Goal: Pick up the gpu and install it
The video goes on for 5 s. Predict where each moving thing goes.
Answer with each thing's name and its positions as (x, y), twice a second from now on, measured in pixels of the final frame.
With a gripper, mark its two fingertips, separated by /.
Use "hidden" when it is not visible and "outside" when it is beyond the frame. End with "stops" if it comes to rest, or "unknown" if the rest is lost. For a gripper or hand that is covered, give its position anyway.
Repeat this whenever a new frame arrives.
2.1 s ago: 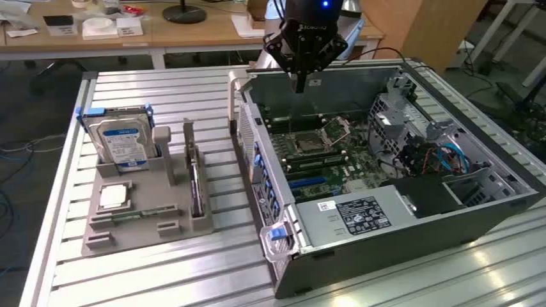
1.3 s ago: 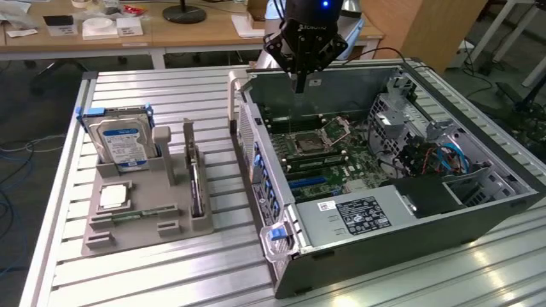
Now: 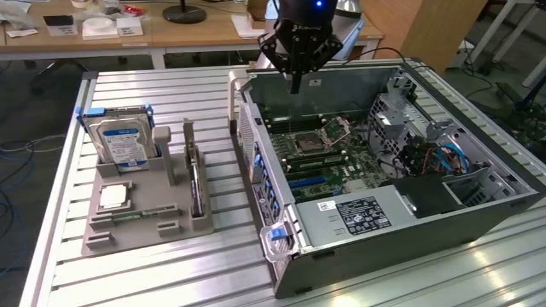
gripper: (292, 91)/(292, 91) (288, 91)/(288, 91) (285, 92)/(284, 92) (281, 92)/(281, 93) (278, 93)/(278, 93) (275, 94)/(275, 94) (272, 94)/(272, 94) (270, 95)/(269, 95) (267, 95)/(267, 95) (264, 96)/(264, 96) (261, 96)/(261, 96)

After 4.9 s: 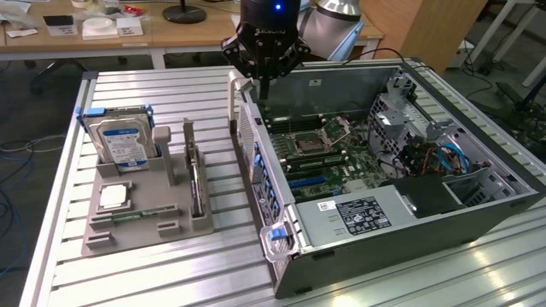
gripper: (262, 96)/(262, 96) (259, 97)/(258, 97) (255, 98)/(255, 98) (251, 98)/(251, 98) (247, 99)/(247, 99) (243, 100)/(243, 100) (239, 100)/(238, 100) (234, 101)/(234, 101) (229, 102)/(229, 102) (224, 103)/(224, 103) (219, 104)/(219, 104)

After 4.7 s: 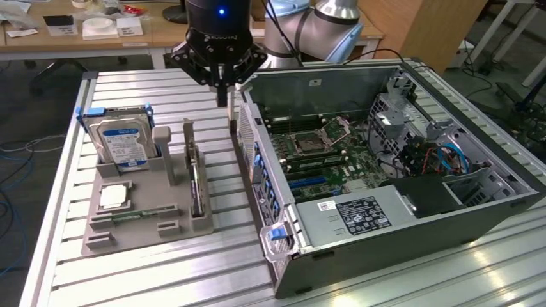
gripper: (222, 103)/(222, 103) (218, 104)/(217, 104) (213, 105)/(212, 105) (208, 106)/(207, 106) (203, 107)/(202, 107) (198, 108)/(197, 108) (193, 109)/(192, 109) (187, 110)/(187, 110) stops

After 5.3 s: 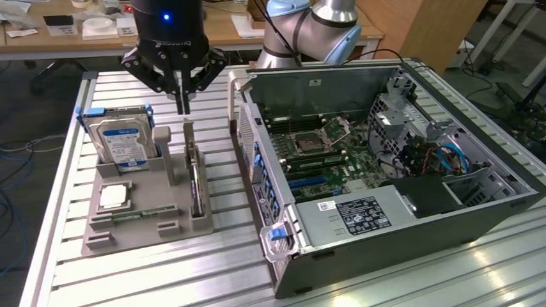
gripper: (184, 111)/(184, 111) (191, 111)/(177, 111) (197, 110)/(171, 111) (203, 108)/(164, 110) (206, 107)/(160, 109) (206, 109)/(161, 113) (206, 112)/(161, 116) (206, 116)/(162, 119) stops

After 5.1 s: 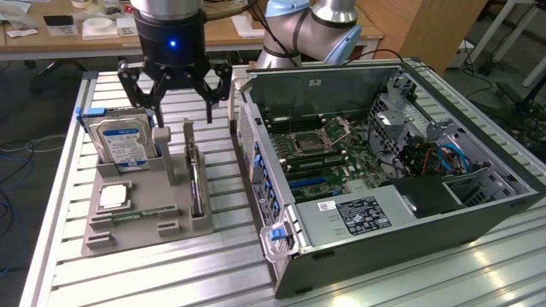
gripper: (207, 120)/(163, 124) (207, 122)/(164, 126) (207, 124)/(164, 128) (207, 126)/(164, 130) (207, 128)/(165, 132) (207, 130)/(165, 134) (207, 131)/(165, 135) (208, 131)/(166, 136) (209, 133)/(167, 137) stops

